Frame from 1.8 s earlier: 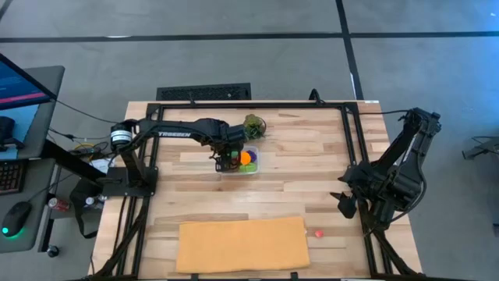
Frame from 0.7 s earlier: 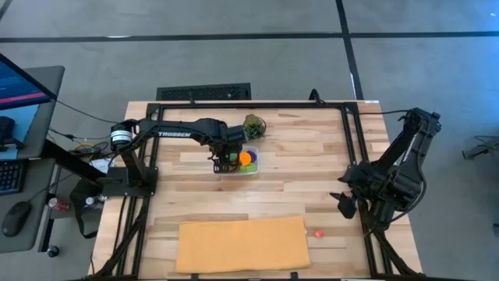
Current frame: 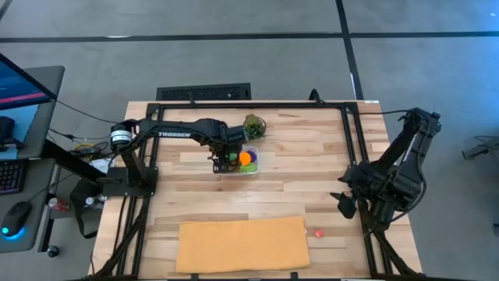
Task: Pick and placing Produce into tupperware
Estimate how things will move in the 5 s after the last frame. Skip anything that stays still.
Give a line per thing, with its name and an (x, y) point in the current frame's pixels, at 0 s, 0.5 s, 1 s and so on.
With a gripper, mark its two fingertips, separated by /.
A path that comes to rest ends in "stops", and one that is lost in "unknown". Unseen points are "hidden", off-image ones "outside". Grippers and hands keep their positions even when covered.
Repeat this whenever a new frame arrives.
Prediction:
robot's left gripper: (224, 149)/(224, 160) (224, 145)/(224, 162) (220, 146)/(220, 162) (208, 145)/(207, 162) (189, 160)/(191, 175) (169, 169)/(174, 184) (194, 148)/(198, 162) (196, 150)/(198, 166) (203, 163)/(206, 179) stops
robot's right gripper: (330, 193)/(338, 180) (330, 193)/(338, 180) (330, 193)/(338, 179) (330, 193)/(338, 179) (330, 195)/(337, 182) (328, 194)/(337, 181) (323, 195)/(332, 183) (322, 226)/(327, 213) (322, 235)/(327, 221) (322, 239)/(326, 225) (318, 237)/(321, 222)

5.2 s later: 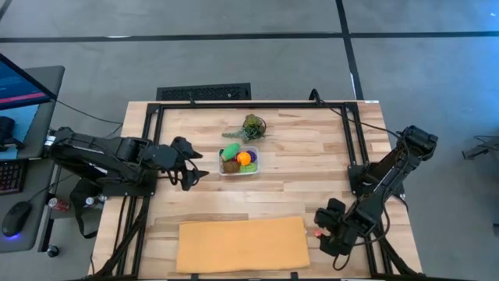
small red toy fruit: (319, 233) (319, 233) (319, 233) (318, 234) (316, 232) (314, 227) (313, 222) (297, 201) (281, 181) (271, 176) (260, 171)
robot's right gripper: (317, 237)/(321, 222) (317, 241)/(320, 225) (319, 239)/(323, 225) (318, 238)/(321, 225) (317, 239)/(320, 227) (318, 233)/(320, 228) (310, 224)/(312, 219) (297, 204)/(299, 200) (279, 185)/(282, 180) (267, 170)/(270, 165) (257, 169)/(259, 164)

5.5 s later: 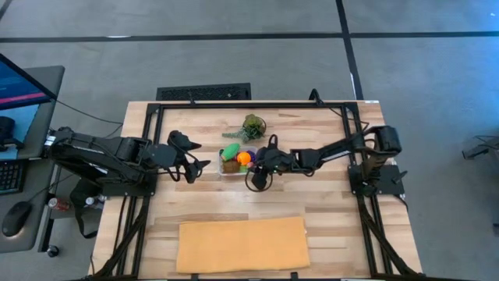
robot's left gripper: (202, 146)/(210, 161) (201, 146)/(209, 161) (200, 145)/(209, 160) (199, 142)/(209, 157) (196, 138)/(206, 154) (202, 132)/(211, 150) (203, 141)/(203, 161) (191, 146)/(189, 166) (187, 149)/(185, 168) (192, 151)/(191, 169) (194, 150)/(194, 167)
robot's right gripper: (249, 168)/(251, 164) (250, 169)/(252, 165) (250, 170)/(253, 163) (248, 165)/(252, 154) (257, 150)/(261, 138) (264, 144)/(268, 132) (285, 146)/(286, 131) (305, 153)/(303, 138) (313, 155)/(311, 141) (313, 165)/(310, 152) (314, 169)/(311, 157)

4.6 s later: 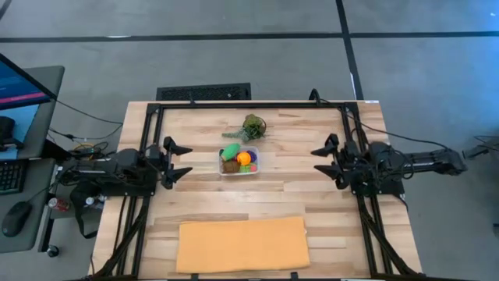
robot's left gripper: (193, 151)/(193, 168) (194, 151)/(194, 167) (194, 150)/(195, 167) (195, 155)/(195, 173) (198, 162)/(196, 180) (197, 168)/(192, 187) (196, 161)/(193, 179) stops

